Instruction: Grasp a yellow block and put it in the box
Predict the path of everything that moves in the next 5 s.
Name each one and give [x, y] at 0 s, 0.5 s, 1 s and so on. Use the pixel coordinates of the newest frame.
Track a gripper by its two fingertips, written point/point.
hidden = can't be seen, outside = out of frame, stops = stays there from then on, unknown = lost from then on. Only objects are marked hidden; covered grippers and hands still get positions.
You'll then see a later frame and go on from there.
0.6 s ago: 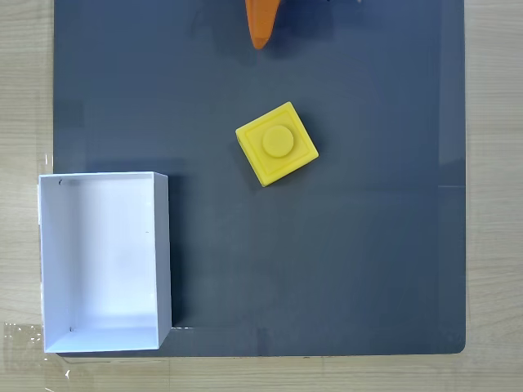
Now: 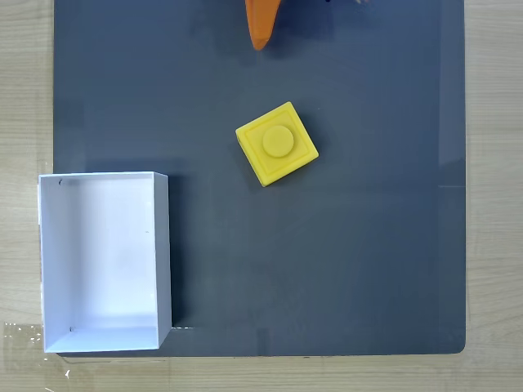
yellow block: [277, 145] [277, 145] [277, 145] [277, 145] [277, 145] [277, 145] [272, 145] [346, 187] [157, 247] [110, 280] [109, 284]
gripper: [258, 47]/[258, 47] [259, 47]/[259, 47] [305, 31]/[308, 33] [261, 49]/[325, 131] [252, 107]/[316, 174] [260, 120]/[314, 180] [259, 140]/[276, 163] [317, 182]/[350, 206] [164, 228]/[169, 263] [115, 270]/[110, 299] [97, 257]/[84, 311]

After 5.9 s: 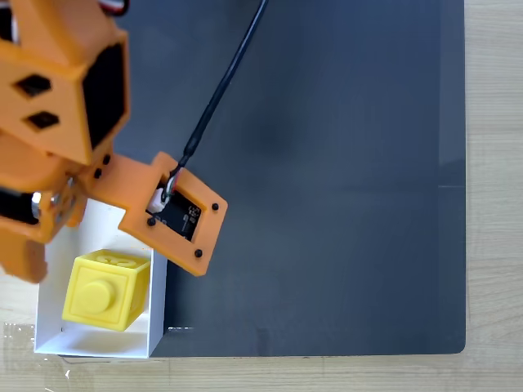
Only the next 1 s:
gripper: [66, 237]/[44, 279] [254, 46]/[255, 47] [274, 31]/[274, 31]

